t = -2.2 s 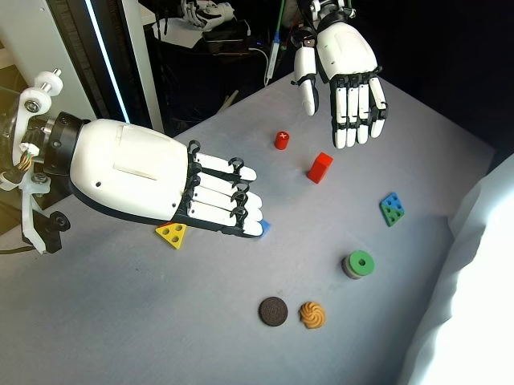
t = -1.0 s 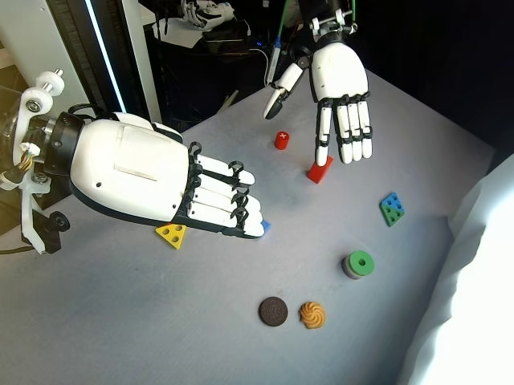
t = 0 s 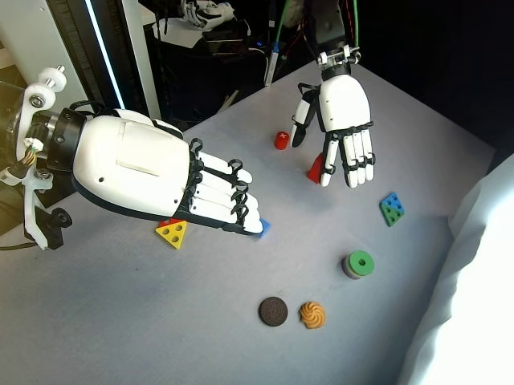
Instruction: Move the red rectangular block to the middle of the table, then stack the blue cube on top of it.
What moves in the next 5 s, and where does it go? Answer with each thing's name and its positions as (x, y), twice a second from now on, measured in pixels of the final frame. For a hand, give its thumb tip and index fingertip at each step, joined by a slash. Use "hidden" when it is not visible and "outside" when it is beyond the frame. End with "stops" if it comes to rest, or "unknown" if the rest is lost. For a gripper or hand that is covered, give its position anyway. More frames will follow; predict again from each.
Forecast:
red rectangular block: (320, 168) (320, 168) (320, 168) (320, 168) (320, 168) (319, 167) (318, 166) (316, 163) (320, 164) (306, 170) (300, 175)
left robot hand: (191, 157)/(250, 178) (191, 156)/(249, 177) (191, 156)/(249, 178) (191, 157)/(248, 177) (191, 158)/(247, 176) (191, 159)/(247, 176) (191, 158)/(246, 175) (191, 157)/(245, 175) (190, 159)/(243, 182) (185, 167)/(237, 200) (188, 174)/(242, 205)
right robot hand: (294, 145)/(324, 184) (306, 151)/(340, 186) (305, 156)/(339, 188) (303, 158)/(336, 188) (302, 160)/(333, 187) (301, 162)/(329, 186) (301, 163)/(324, 184) (305, 162)/(320, 178) (308, 163)/(323, 180) (294, 168)/(308, 187) (289, 172)/(303, 190)

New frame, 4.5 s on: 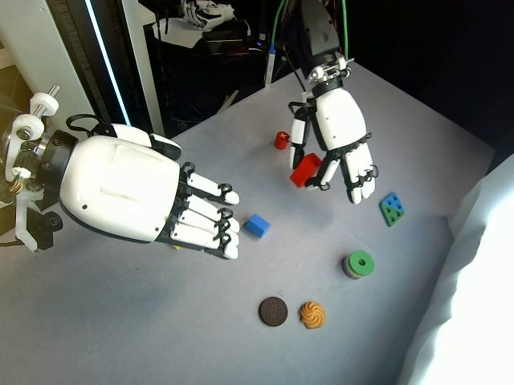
red rectangular block: (306, 170) (300, 175) (296, 178) stops
left robot hand: (185, 167)/(237, 200) (188, 174)/(242, 205) (191, 175)/(246, 205) (194, 173)/(249, 202) (196, 172)/(251, 199) (195, 172)/(251, 201) (194, 173)/(250, 202) (194, 174)/(250, 202) (214, 188)/(275, 215) (234, 201)/(301, 227) (245, 215)/(305, 241)
right robot hand: (294, 168)/(308, 187) (289, 172)/(303, 190) (286, 174)/(300, 193) (284, 176)/(299, 195) (284, 177)/(299, 195) (284, 177)/(299, 195) (277, 177)/(303, 201) (270, 177)/(308, 209) (276, 170)/(338, 202) (283, 162)/(367, 195) (318, 148)/(405, 167)

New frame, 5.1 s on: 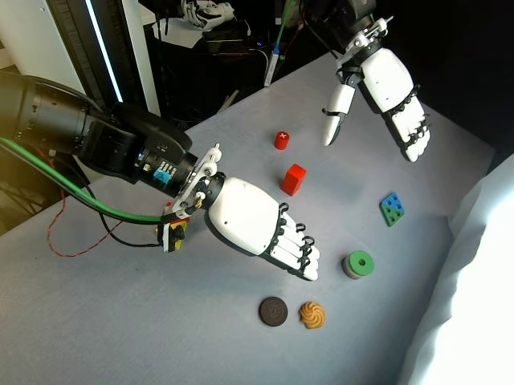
left robot hand: (246, 217)/(302, 243) (247, 218)/(288, 238) (247, 220)/(278, 233) (248, 220)/(270, 229) (254, 211)/(276, 220) (278, 184)/(302, 193) (285, 172)/(310, 180) (289, 162)/(315, 171) (292, 153)/(320, 161) (290, 157)/(317, 164) (288, 161)/(315, 168)
right robot hand: (327, 144)/(413, 160) (337, 133)/(419, 144) (330, 132)/(411, 144) (325, 131)/(404, 144) (327, 130)/(406, 143) (330, 131)/(406, 141) (331, 130)/(406, 141) (333, 129)/(406, 140) (334, 128)/(406, 140) (339, 128)/(411, 139) (341, 129)/(413, 138)

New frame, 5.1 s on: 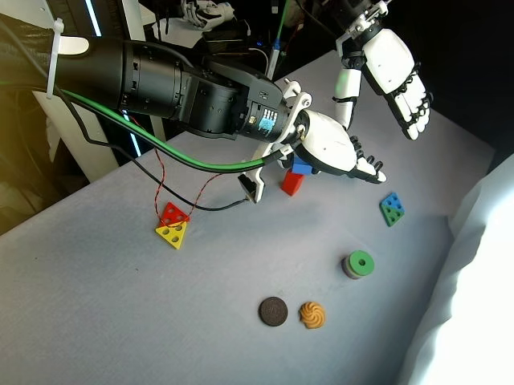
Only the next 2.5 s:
left robot hand: (288, 162)/(315, 168) (287, 162)/(314, 168) (284, 160)/(314, 171) (279, 156)/(338, 168) (271, 168)/(352, 193) (237, 210)/(320, 247)

